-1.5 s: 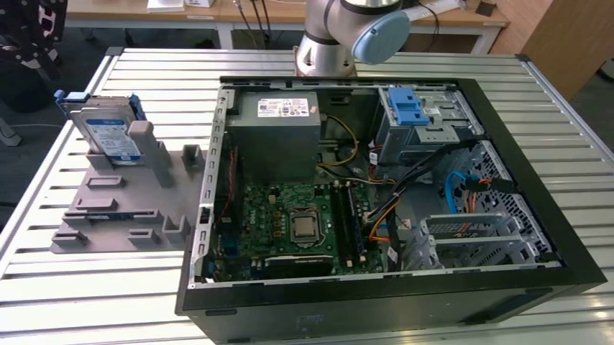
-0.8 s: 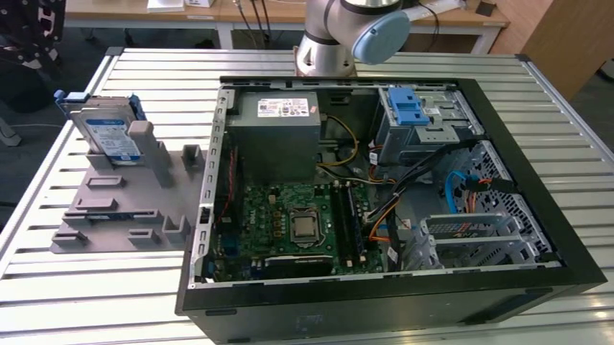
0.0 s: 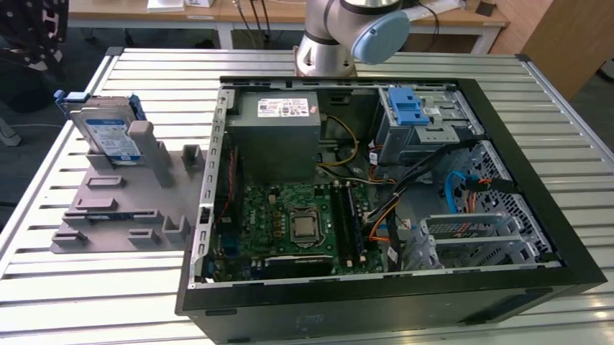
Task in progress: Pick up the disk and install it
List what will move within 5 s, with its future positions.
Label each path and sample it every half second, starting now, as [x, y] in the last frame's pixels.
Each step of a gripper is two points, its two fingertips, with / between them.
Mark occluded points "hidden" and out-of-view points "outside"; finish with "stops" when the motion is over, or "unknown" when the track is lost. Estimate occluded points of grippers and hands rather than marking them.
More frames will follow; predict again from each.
gripper: [59, 83]/[59, 83] [61, 82]/[57, 85] [67, 79]/[53, 91] [69, 79]/[52, 95] [70, 80]/[54, 97] [71, 82]/[56, 99] [72, 83]/[57, 100] [72, 84]/[57, 101] [73, 85]/[58, 102] stops

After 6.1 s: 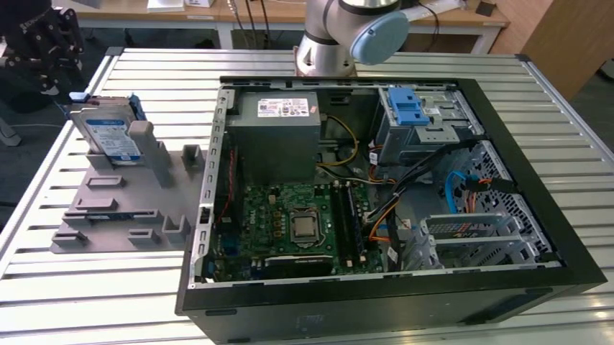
gripper: [80, 89]/[66, 106] [81, 91]/[67, 107] [82, 92]/[69, 109] [84, 93]/[69, 112] [85, 94]/[70, 113] [86, 95]/[72, 115] [86, 98]/[72, 118] [87, 102]/[74, 120] [87, 105]/[77, 121] stops

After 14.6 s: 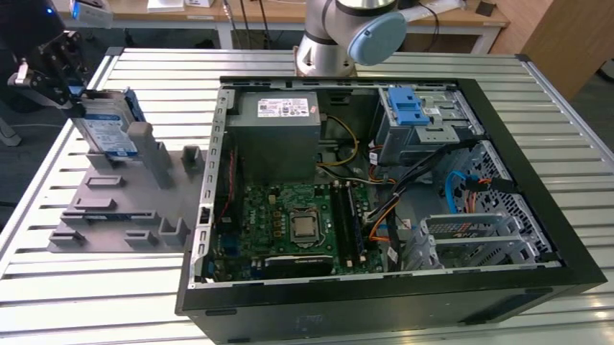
hard disk in blue caddy: [105, 124] [104, 122] [103, 119] [103, 117] [102, 115] [101, 113] [100, 110] [100, 109] stops
gripper: [85, 108]/[78, 119] [83, 105]/[76, 116] [82, 102]/[74, 113] [80, 99]/[72, 111] [78, 97]/[70, 108] [77, 94]/[69, 106] [75, 92]/[67, 103] [74, 89]/[65, 101] [72, 87]/[64, 98] stops

